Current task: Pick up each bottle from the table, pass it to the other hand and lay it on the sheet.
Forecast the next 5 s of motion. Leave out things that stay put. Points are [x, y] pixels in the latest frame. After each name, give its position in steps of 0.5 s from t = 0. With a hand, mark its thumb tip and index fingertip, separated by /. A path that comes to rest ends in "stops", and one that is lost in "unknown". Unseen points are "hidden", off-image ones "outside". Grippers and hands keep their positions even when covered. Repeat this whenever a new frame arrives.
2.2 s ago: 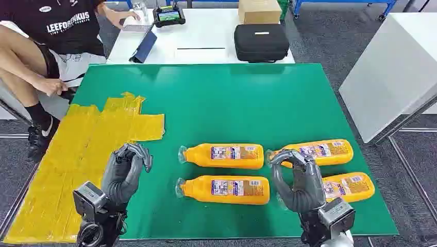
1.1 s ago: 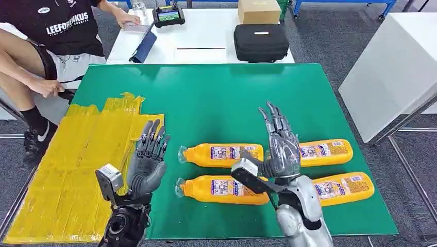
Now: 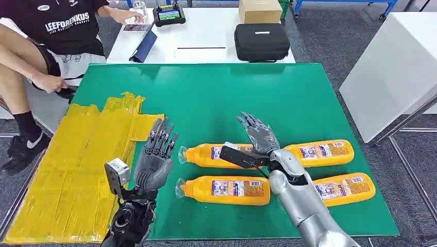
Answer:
orange detergent bottle: [223, 156] [224, 153] [224, 150] [224, 148] [225, 148] [226, 146] [221, 129] [210, 115] [186, 131] [173, 142] [171, 144]
left robot hand: [169, 161]/[178, 134] [171, 159]/[179, 133] [172, 157]/[180, 132] [173, 156]/[181, 132] [173, 156]/[180, 132] [175, 158]/[181, 133] [180, 157]/[185, 127] [184, 154]/[187, 121] [187, 154]/[187, 122] [186, 158]/[189, 123] [181, 152]/[185, 127]
right robot hand: [236, 148]/[237, 117] [236, 154]/[236, 125] [236, 160]/[236, 133] [236, 164]/[236, 137] [237, 163]/[239, 138] [239, 164]/[242, 139] [231, 157]/[242, 127] [219, 152]/[235, 117] [198, 169]/[211, 128] [189, 177]/[198, 137] [188, 177]/[194, 138]
human hand on the left: [68, 85]/[59, 91] [67, 82]/[60, 88] [67, 78]/[62, 86] [68, 71]/[64, 80] [63, 64]/[67, 71] [57, 52]/[61, 59] [55, 47]/[60, 55] [54, 47]/[60, 54] [49, 51]/[56, 59] [46, 55]/[48, 64] [47, 53]/[44, 64]
human hand on the right: [126, 24]/[143, 16] [99, 31]/[113, 29] [72, 38]/[84, 43] [41, 52]/[44, 62] [43, 53]/[34, 66] [44, 50]/[33, 64] [43, 48]/[32, 63] [41, 47]/[30, 63] [38, 51]/[27, 65] [41, 54]/[30, 68] [38, 55]/[26, 68]

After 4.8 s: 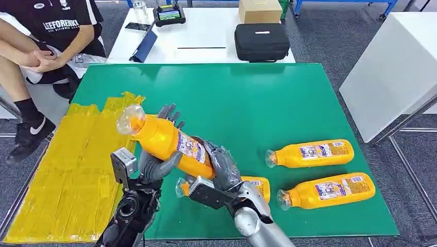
orange detergent bottle: [171, 144] [171, 145] [173, 145] [156, 125] [134, 104] [110, 114] [104, 120] [120, 129] [127, 133] [127, 137] [125, 142]
left robot hand: [181, 154]/[184, 122] [180, 150]/[186, 134] [182, 151]/[188, 134] [176, 131]/[164, 104] [154, 118]/[154, 87] [128, 126]/[130, 102] [119, 131]/[124, 109] [129, 140]/[134, 112] [143, 127]/[141, 91] [163, 93]/[142, 45] [169, 90]/[135, 30]
right robot hand: [188, 177]/[195, 138] [188, 177]/[194, 138] [188, 178]/[196, 136] [200, 175]/[216, 126] [207, 172]/[226, 121] [209, 175]/[224, 124] [211, 177]/[221, 127] [212, 183]/[218, 136] [222, 195]/[228, 155] [236, 204]/[243, 168] [237, 201]/[242, 166]

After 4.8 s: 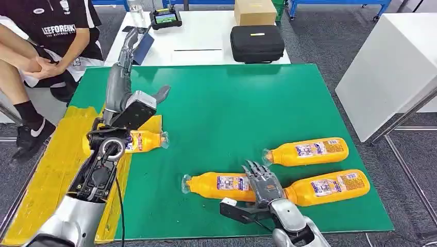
orange detergent bottle: [230, 187] [230, 182] [231, 173] [238, 150] [245, 127] [234, 116] [210, 112] [196, 118] [185, 126] [174, 134] [174, 136]
left robot hand: [169, 87]/[136, 29] [167, 93]/[133, 32] [169, 101]/[136, 39] [183, 116]/[161, 59] [197, 131]/[187, 79] [202, 139]/[197, 90] [203, 143]/[194, 99] [199, 144]/[192, 104] [193, 145]/[191, 109] [188, 145]/[190, 113] [188, 144]/[187, 116]
right robot hand: [236, 203]/[242, 166] [238, 199]/[241, 166] [241, 192]/[242, 162] [244, 174]/[254, 142] [247, 155]/[267, 122] [237, 144]/[259, 111] [216, 142]/[234, 108] [204, 148]/[218, 112] [195, 156]/[204, 118] [186, 164]/[190, 124] [185, 167]/[190, 126]
human hand on the left: [44, 59]/[41, 70] [44, 59]/[41, 70] [44, 58]/[41, 69] [45, 57]/[42, 68] [46, 56]/[43, 67] [44, 54]/[40, 64] [50, 58]/[48, 67] [57, 63]/[54, 72] [64, 68]/[60, 76] [70, 73]/[66, 80] [69, 79]/[64, 88]
human hand on the right: [36, 58]/[24, 73] [36, 58]/[24, 73] [36, 58]/[24, 72] [37, 57]/[26, 71] [38, 55]/[28, 70] [33, 52]/[22, 66] [42, 56]/[33, 69] [70, 49]/[61, 64] [100, 40]/[92, 56] [131, 31]/[123, 48] [138, 30]/[129, 47]

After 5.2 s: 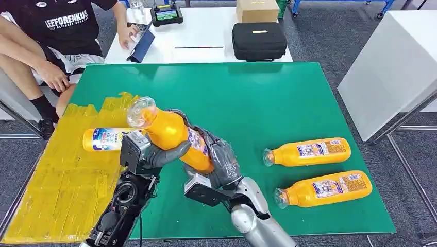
orange detergent bottle: [175, 136] [147, 120] [126, 127] [119, 139] [124, 148] [129, 150] [150, 162] [152, 181] [154, 198] [154, 196] [154, 190]
left robot hand: [189, 143]/[186, 117] [163, 137]/[161, 101] [147, 136]/[140, 104] [138, 149]/[135, 118] [142, 159]/[143, 128] [149, 162]/[141, 124] [158, 156]/[146, 111] [155, 147]/[142, 106] [133, 148]/[128, 105] [142, 149]/[129, 104] [144, 149]/[129, 104]
right robot hand: [186, 168]/[192, 127] [204, 158]/[229, 108] [218, 154]/[248, 106] [228, 154]/[259, 109] [232, 160]/[264, 117] [236, 162]/[262, 123] [242, 162]/[272, 119] [255, 163]/[277, 120] [291, 169]/[292, 127] [313, 166]/[317, 131] [314, 164]/[321, 133]
human hand on the left: [68, 82]/[63, 91] [73, 63]/[75, 74] [63, 73]/[57, 80] [60, 73]/[55, 81] [61, 76]/[55, 83] [61, 77]/[55, 84] [60, 77]/[54, 84] [59, 79]/[54, 86] [61, 81]/[55, 87] [62, 81]/[56, 87] [66, 82]/[59, 89]
human hand on the right: [138, 30]/[129, 48] [137, 31]/[129, 47] [138, 29]/[131, 40] [142, 22]/[137, 28] [135, 33]/[130, 41] [132, 40]/[128, 50] [123, 31]/[134, 27] [135, 30]/[147, 23] [139, 31]/[149, 23] [140, 31]/[149, 23] [130, 33]/[128, 38]

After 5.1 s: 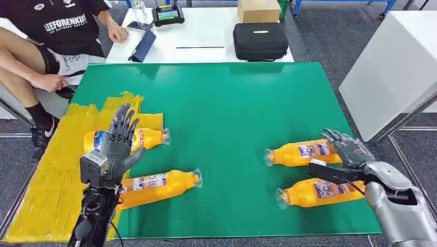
orange detergent bottle: [126, 141] [126, 141] [126, 141] [126, 141] [126, 141] [126, 139] [129, 108] [135, 64] [131, 65] [120, 67] [114, 67]
orange detergent bottle: [154, 188] [154, 193] [154, 192] [154, 192] [154, 192] [146, 179] [130, 129] [121, 80] [113, 73] [101, 72] [94, 71]
orange detergent bottle: [310, 152] [310, 152] [312, 154] [312, 153] [311, 151] [300, 145] [281, 131] [268, 120] [244, 121] [212, 130] [190, 137]
left robot hand: [144, 149]/[129, 104] [143, 153]/[128, 109] [142, 155]/[126, 114] [140, 156]/[124, 117] [140, 158]/[124, 119] [147, 165]/[134, 121] [169, 175]/[161, 121] [186, 176]/[181, 118] [190, 175]/[183, 119] [191, 171]/[179, 119] [192, 169]/[177, 119]
right robot hand: [313, 164]/[320, 134] [307, 162]/[312, 135] [311, 162]/[314, 138] [313, 162]/[315, 137] [315, 162]/[316, 137] [304, 158]/[307, 132] [285, 148]/[290, 117] [271, 140]/[278, 107] [245, 142]/[257, 109] [208, 152]/[228, 121] [187, 160]/[209, 130]
human hand on the left: [67, 83]/[60, 89] [70, 84]/[63, 91] [67, 83]/[60, 90] [63, 90]/[57, 97] [64, 123]/[60, 133] [91, 143]/[91, 160] [104, 118]/[105, 140] [102, 68]/[104, 88] [97, 65]/[103, 85] [95, 76]/[105, 94] [88, 91]/[97, 108]
human hand on the right: [127, 33]/[122, 42] [126, 32]/[120, 38] [112, 18]/[109, 24] [115, 22]/[110, 29] [110, 35]/[112, 43] [102, 43]/[114, 50] [102, 41]/[114, 50] [97, 43]/[110, 53] [91, 46]/[107, 54] [94, 46]/[113, 56] [93, 50]/[112, 59]

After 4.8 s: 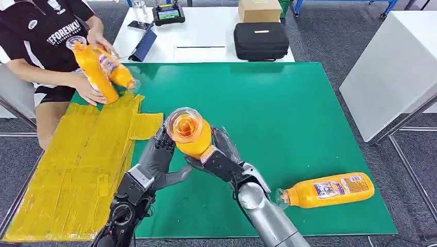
orange detergent bottle: [113, 69] [114, 65] [115, 61] stops
orange detergent bottle: [192, 135] [188, 141] [184, 146] [179, 150] [173, 151] [167, 149] [165, 147] [154, 141] [123, 147] [100, 163] [102, 160]
left robot hand: [191, 168]/[176, 119] [192, 172]/[179, 119] [193, 175]/[181, 118] [192, 175]/[180, 116] [190, 170]/[172, 114] [186, 165]/[179, 126] [183, 159]/[173, 129] [171, 143]/[152, 124] [143, 157]/[137, 123] [124, 168]/[119, 137] [136, 165]/[127, 132]
right robot hand: [186, 158]/[210, 128] [187, 163]/[206, 132] [188, 168]/[202, 136] [187, 173]/[198, 139] [182, 180]/[193, 143] [177, 182]/[188, 144] [177, 180]/[190, 140] [185, 173]/[200, 121] [220, 169]/[244, 117] [231, 166]/[259, 117] [239, 171]/[257, 124]
human hand on the left: [94, 83]/[106, 100] [78, 104]/[82, 120] [62, 124]/[57, 141] [52, 136]/[42, 154] outside outside outside outside [74, 94]/[70, 104] [66, 75]/[69, 89] [60, 73]/[64, 86]
human hand on the right: [96, 46]/[117, 57] [90, 55]/[105, 63] [84, 64]/[93, 70] [78, 71]/[84, 76] [75, 78]/[79, 83] [56, 66]/[50, 74] [59, 75]/[54, 83] [59, 81]/[55, 87] [61, 82]/[58, 90] [64, 84]/[61, 95] [71, 75]/[72, 85]

